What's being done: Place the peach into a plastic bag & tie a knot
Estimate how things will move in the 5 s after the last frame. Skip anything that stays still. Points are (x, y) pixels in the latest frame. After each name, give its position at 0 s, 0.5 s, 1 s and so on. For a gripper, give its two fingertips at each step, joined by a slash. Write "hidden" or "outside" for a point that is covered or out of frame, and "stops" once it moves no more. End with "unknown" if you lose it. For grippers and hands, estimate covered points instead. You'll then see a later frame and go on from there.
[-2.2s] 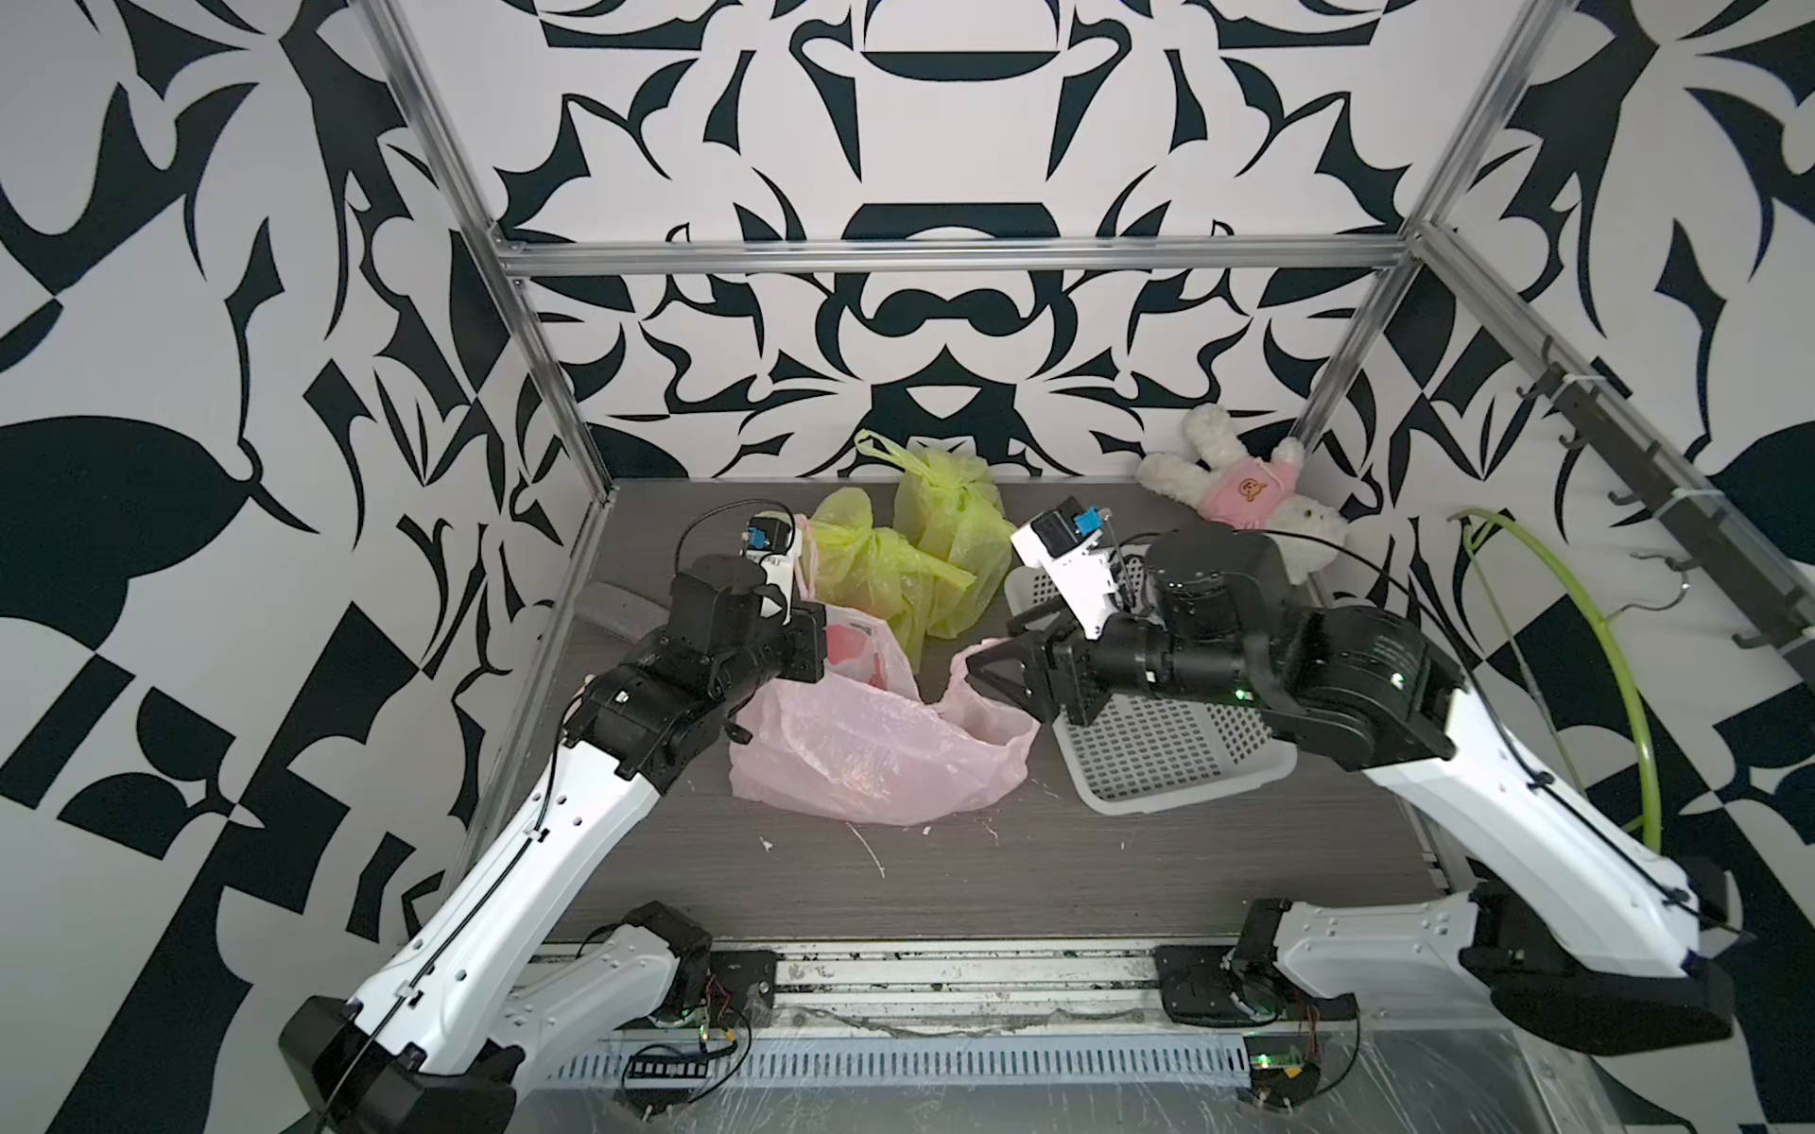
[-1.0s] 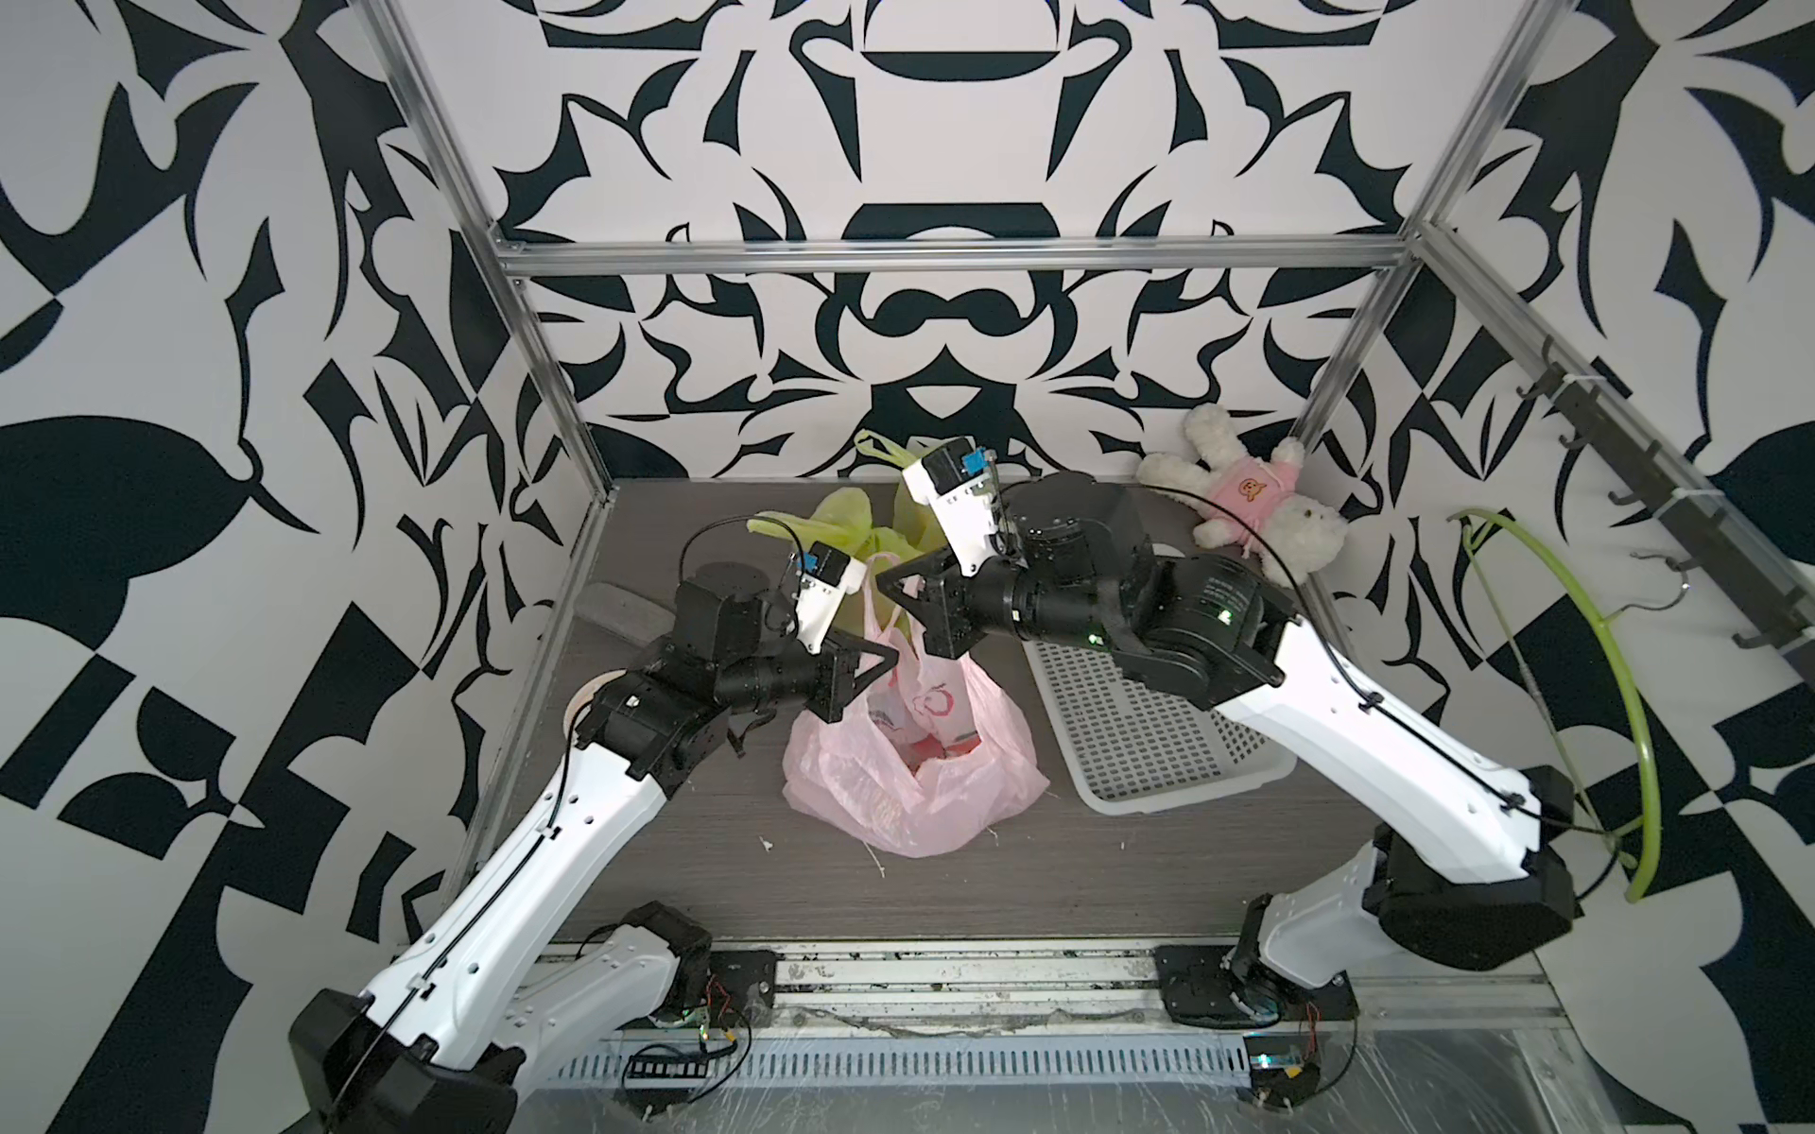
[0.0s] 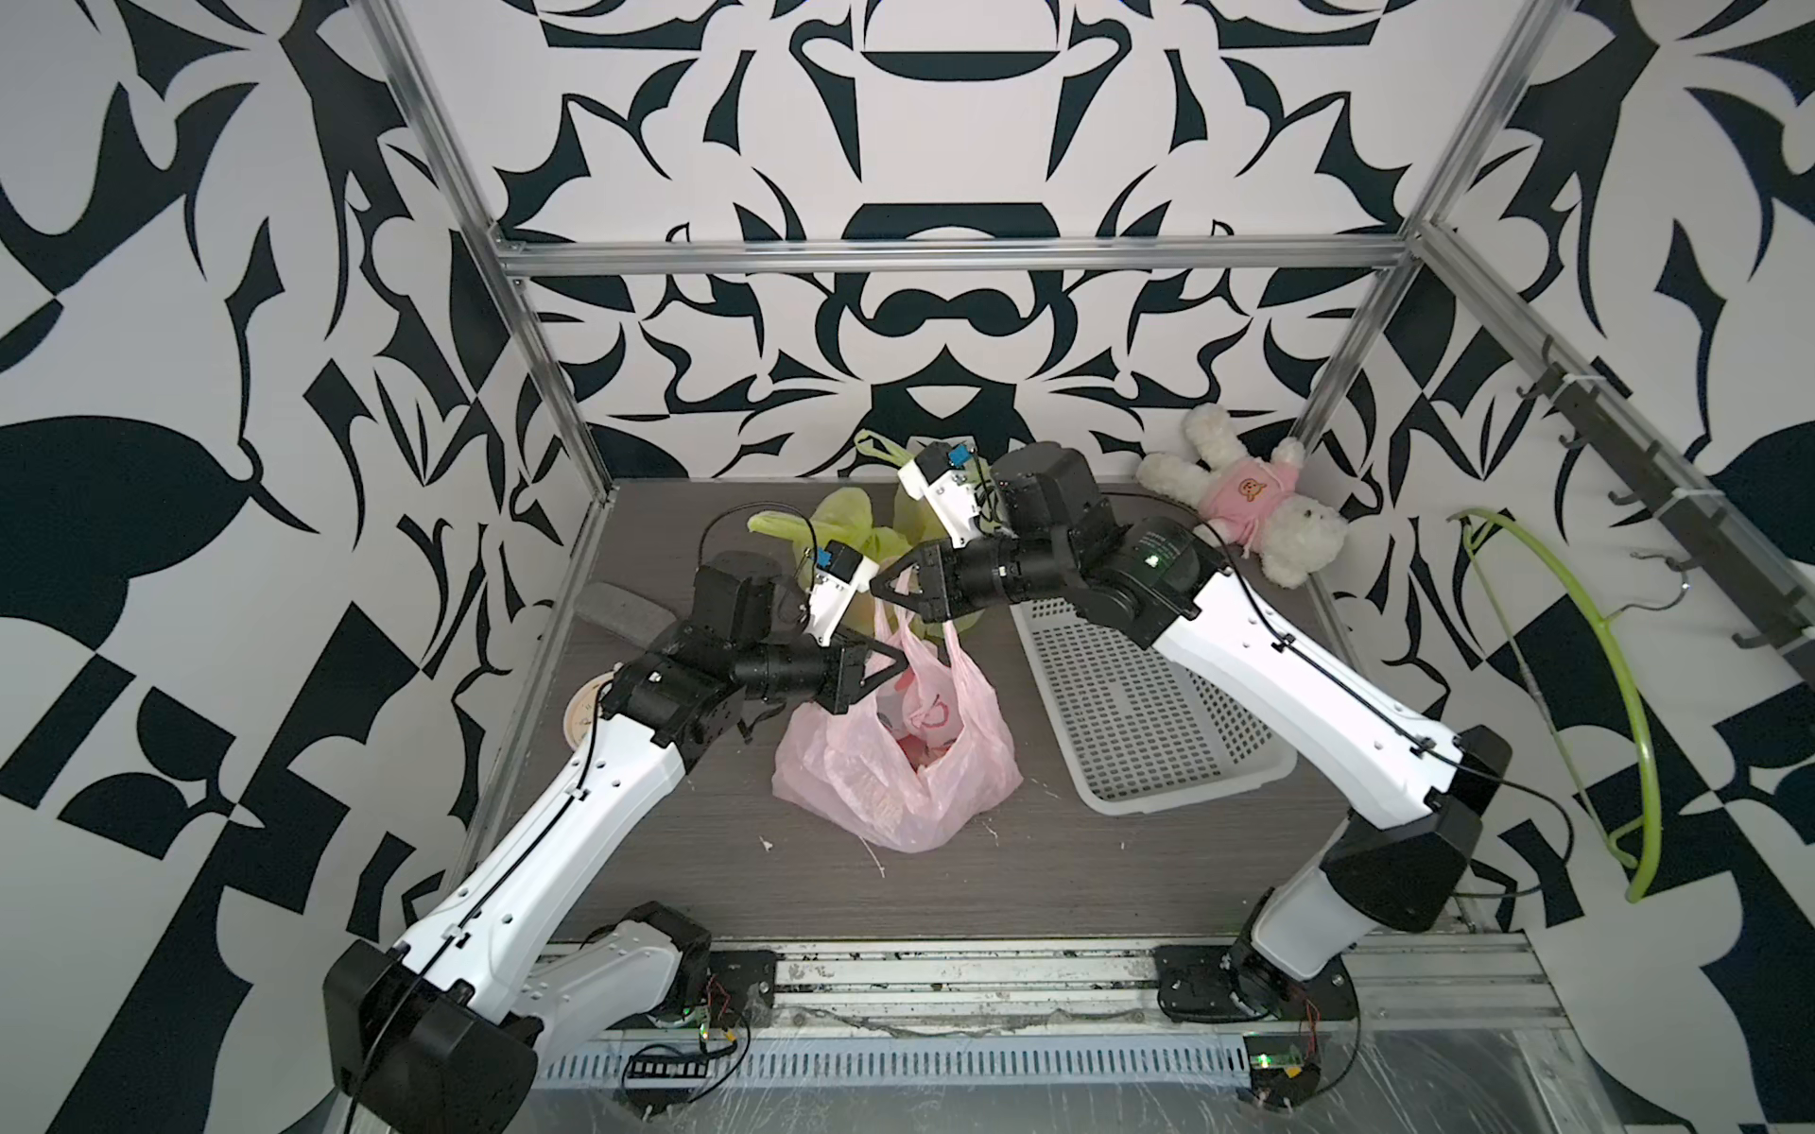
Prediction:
left gripper: (907, 658)/(907, 666) (919, 653)/(919, 661) (919, 655)/(919, 663) (927, 652)/(927, 661) (939, 666)/(939, 678) (947, 666)/(947, 678) (950, 649)/(950, 658) (948, 645)/(948, 654) (947, 652)/(947, 660) stops
right gripper: (871, 581)/(871, 590) (886, 579)/(886, 587) (879, 581)/(879, 590) (874, 570)/(874, 581) (874, 584)/(874, 593) (876, 581)/(876, 590) (874, 581)/(874, 590) (893, 568)/(893, 576) (914, 561)/(914, 570) (929, 563)/(929, 571) (935, 566)/(935, 575)

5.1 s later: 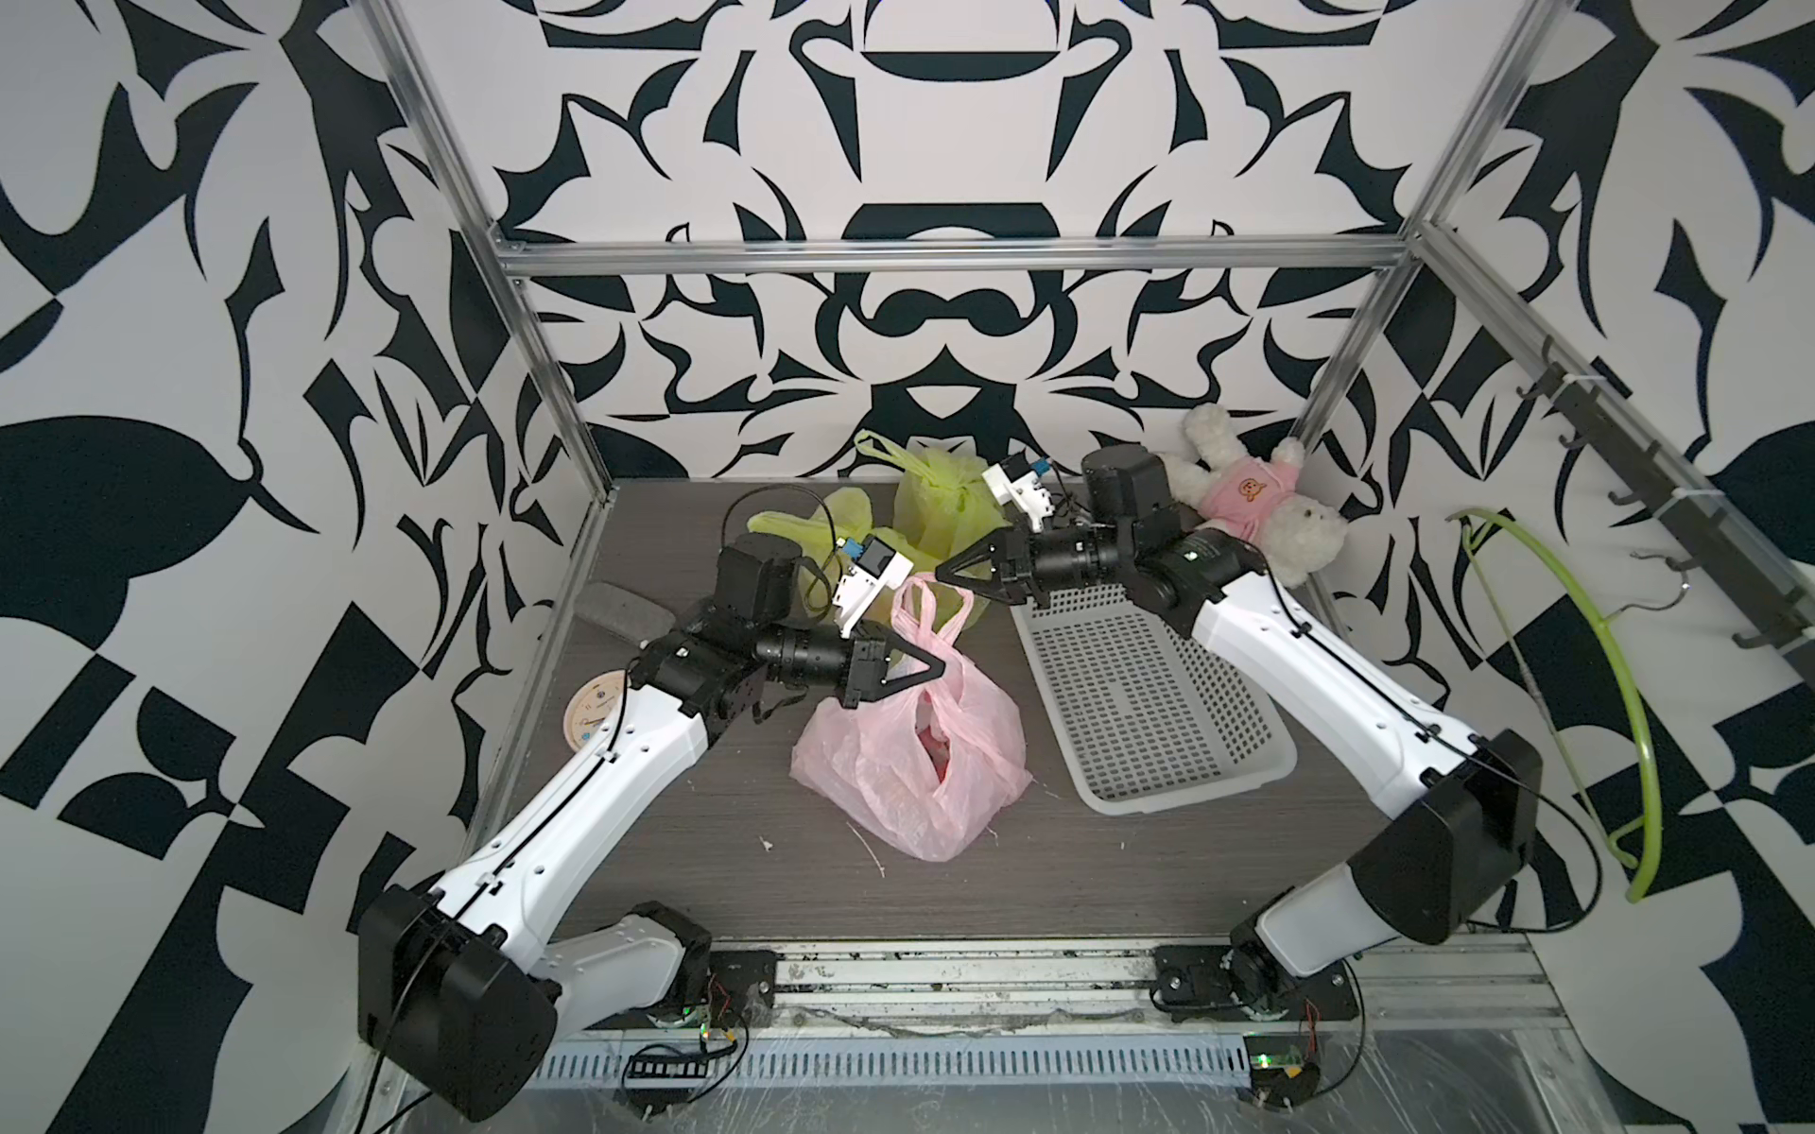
pink plastic bag: (916, 743) (904, 734) (899, 734) (899, 734) (899, 735) (899, 737) (903, 734) (906, 729) (895, 733) (886, 738) (877, 744)
left gripper: (944, 663)/(944, 672) (903, 641)/(903, 649) (865, 641)/(865, 649) (864, 636)/(864, 646) (871, 637)/(871, 645) (876, 634)/(876, 643) (877, 629)/(877, 638) (884, 628)/(884, 637) (899, 643)/(899, 652) stops
right gripper: (936, 567)/(936, 576) (936, 604)/(936, 612) (876, 669)/(876, 678) (868, 666)/(868, 674) (869, 663)/(869, 672) (868, 665)/(868, 673) (869, 673)/(870, 682) (881, 678)/(883, 687) (891, 664)/(892, 672) (887, 673)/(888, 681) (879, 688)/(882, 697)

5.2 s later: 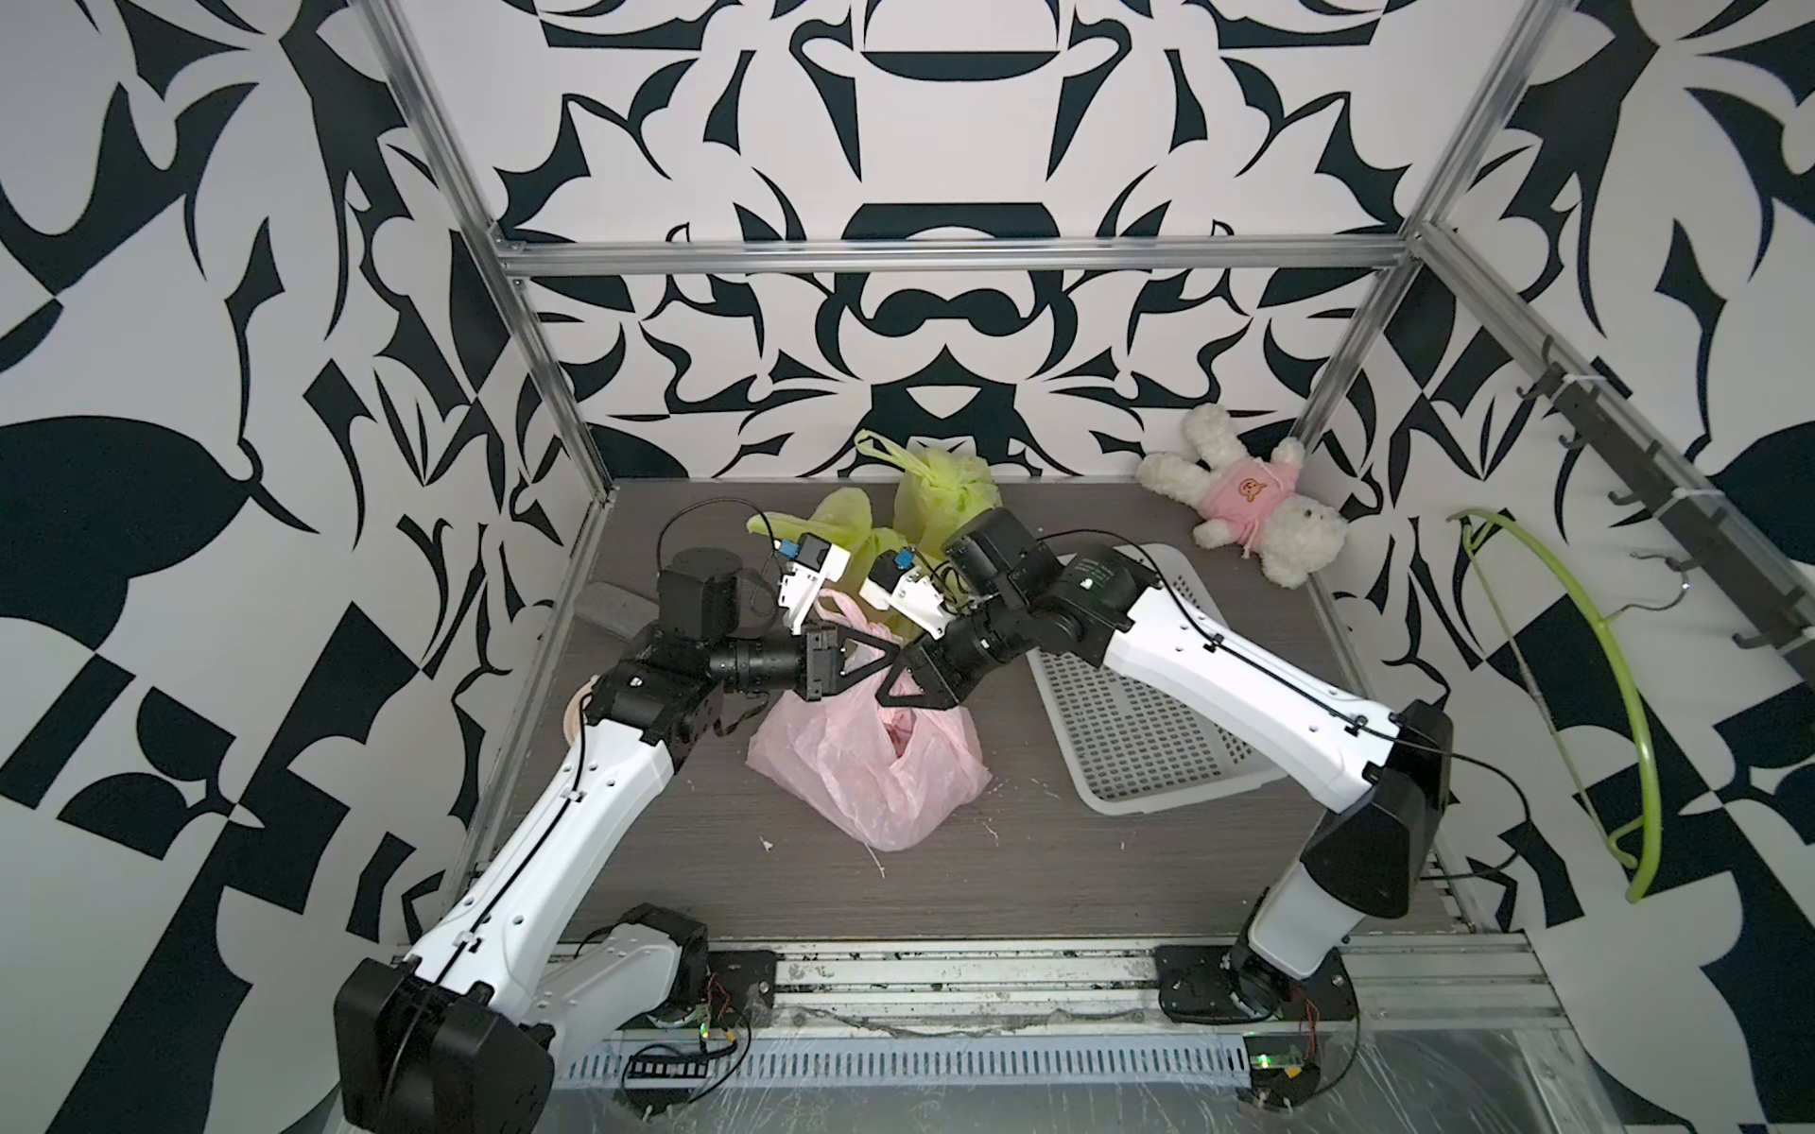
pink plastic bag: (874, 746) (871, 760) (876, 757) (876, 763) (884, 750) (891, 738) (899, 726) (902, 723) (901, 722) (885, 735) (886, 739)
left gripper: (902, 646)/(902, 655) (902, 666)/(902, 675) (890, 680)/(890, 689) (888, 683)/(888, 692) (893, 677)/(894, 688) (899, 670)/(901, 684) (905, 663)/(907, 680) (898, 685)/(900, 698) (890, 708)/(890, 717) (874, 719)/(874, 730) (877, 701)/(877, 710)
right gripper: (876, 695)/(879, 703) (888, 686)/(890, 695) (899, 675)/(902, 683) (907, 672)/(910, 680) (896, 652)/(898, 661) (885, 632)/(886, 643) (874, 612)/(874, 624) (867, 620)/(867, 632) (862, 629)/(862, 640) stops

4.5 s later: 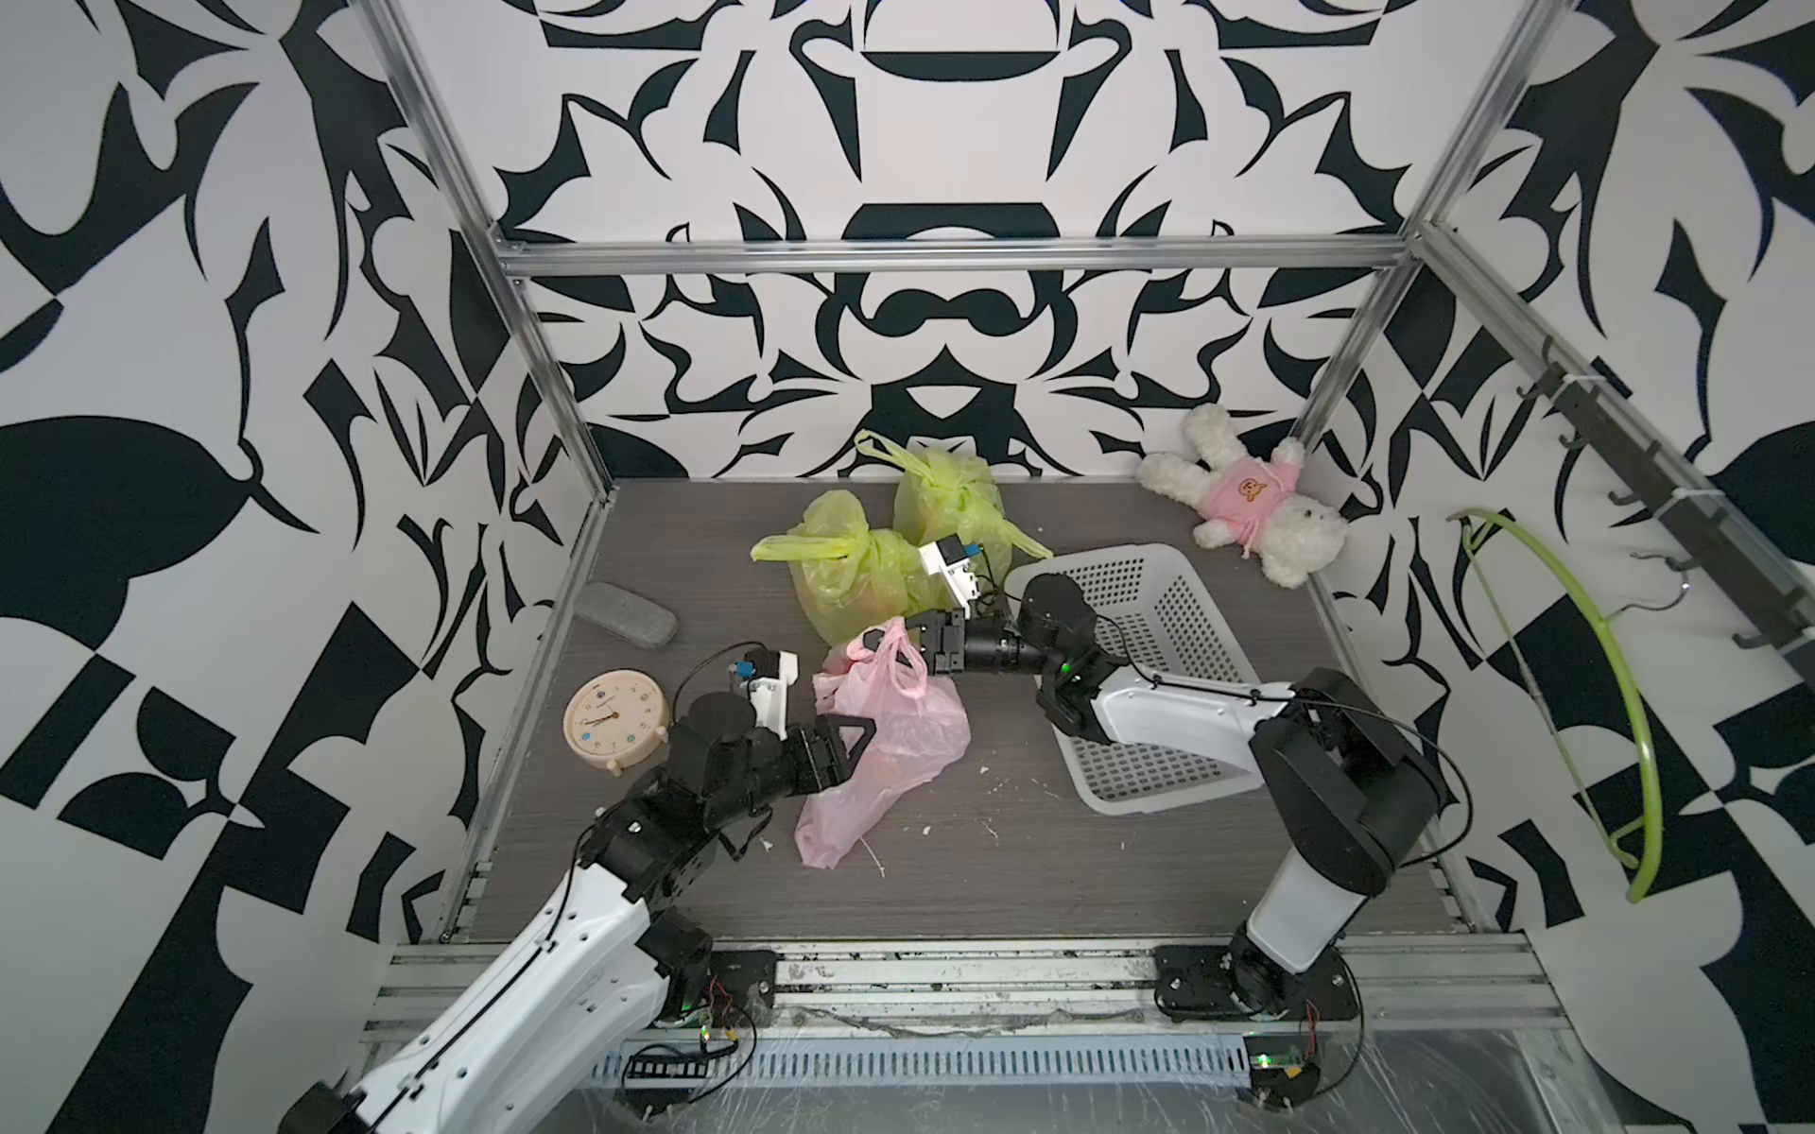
left gripper: (874, 720)/(874, 731) (877, 702)/(877, 712) (880, 686)/(880, 695) (874, 692)/(874, 701) (847, 685)/(850, 695) (837, 657)/(840, 668) (862, 640)/(862, 649) stops

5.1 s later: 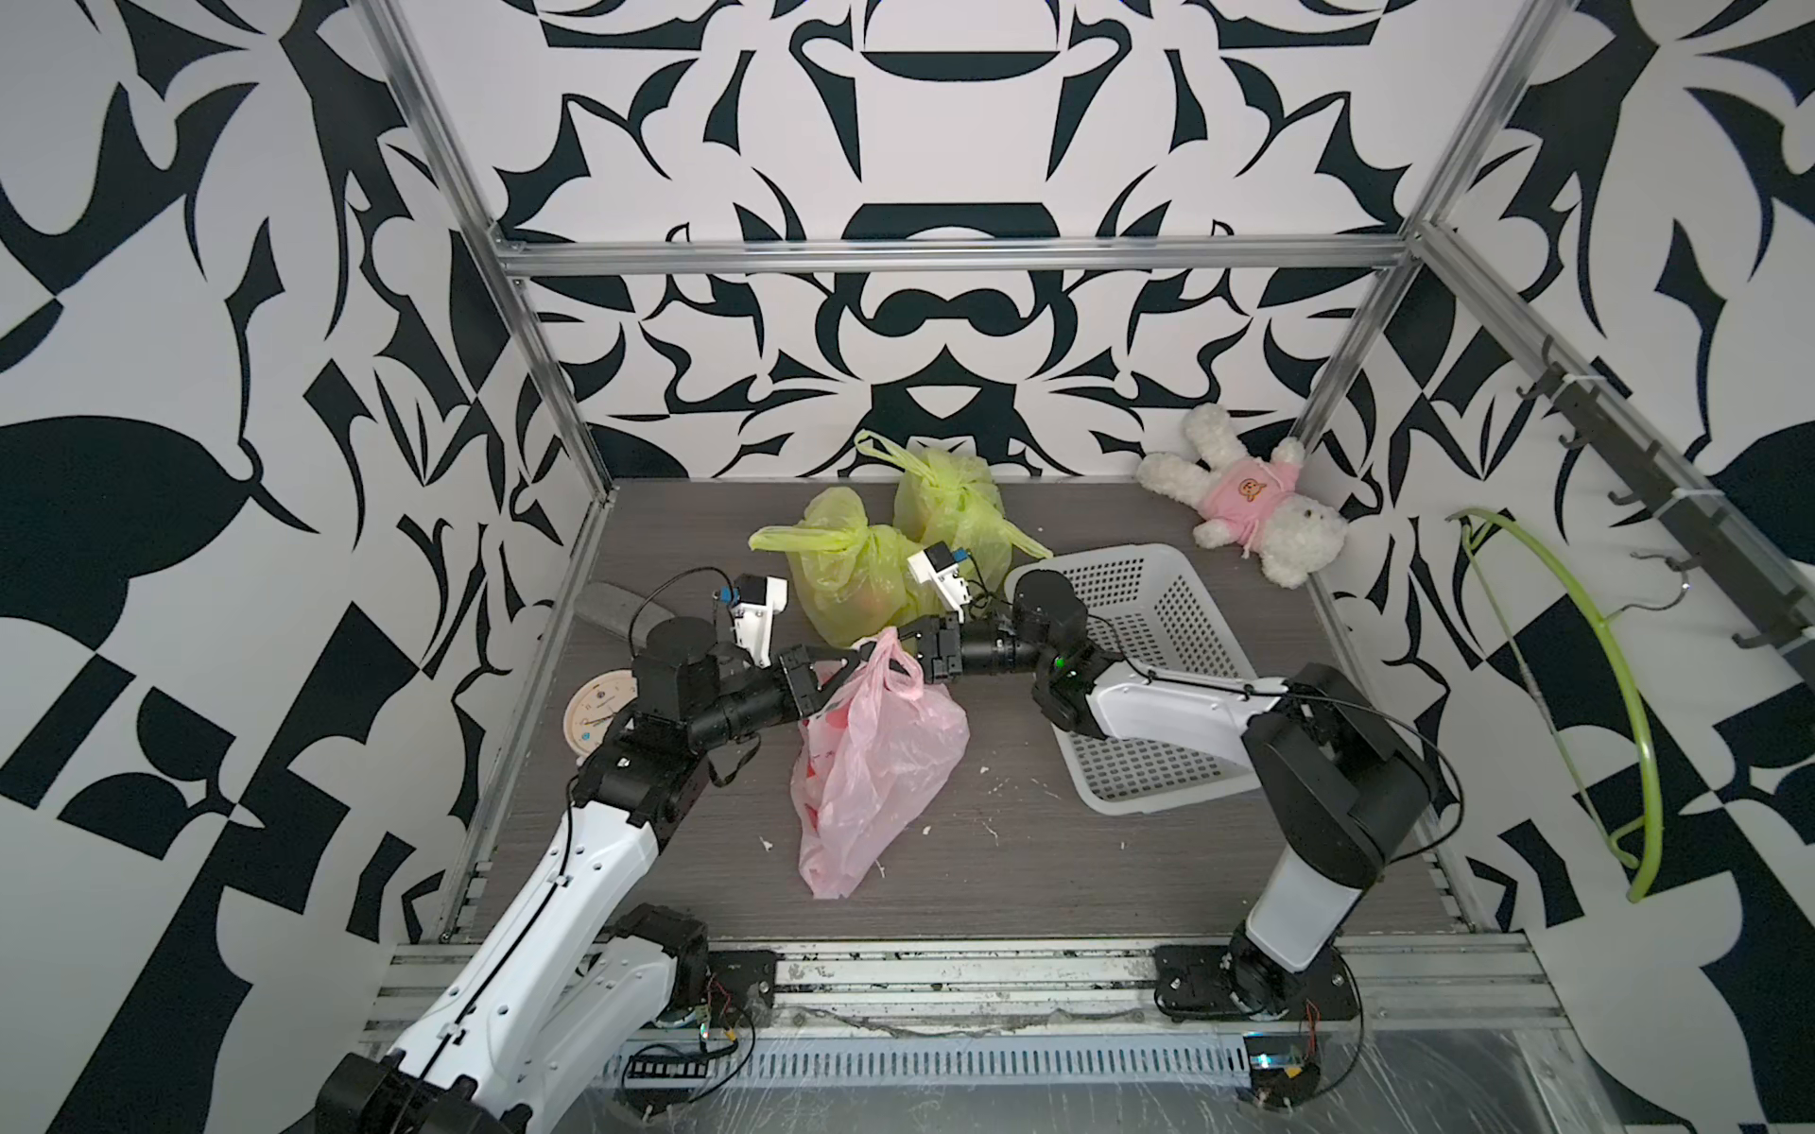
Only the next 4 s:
pink plastic bag: (876, 757) (872, 758) (868, 760) (865, 760) (872, 725) (880, 681) (889, 715) stops
left gripper: (865, 649)/(865, 658) (855, 652)/(855, 661) (845, 655)/(845, 663) (843, 653)/(843, 661) (782, 618)/(782, 628) (707, 576)/(707, 587) (667, 558)/(685, 569) (650, 581)/(672, 578) (664, 627)/(686, 621)
right gripper: (865, 641)/(865, 652) (872, 666)/(872, 678) (879, 692)/(879, 703) (872, 696)/(872, 708) (934, 680)/(934, 691) (1014, 659)/(1014, 668) (1045, 639)/(1041, 650) (1154, 590)/(1144, 617) (1168, 618)/(1155, 638)

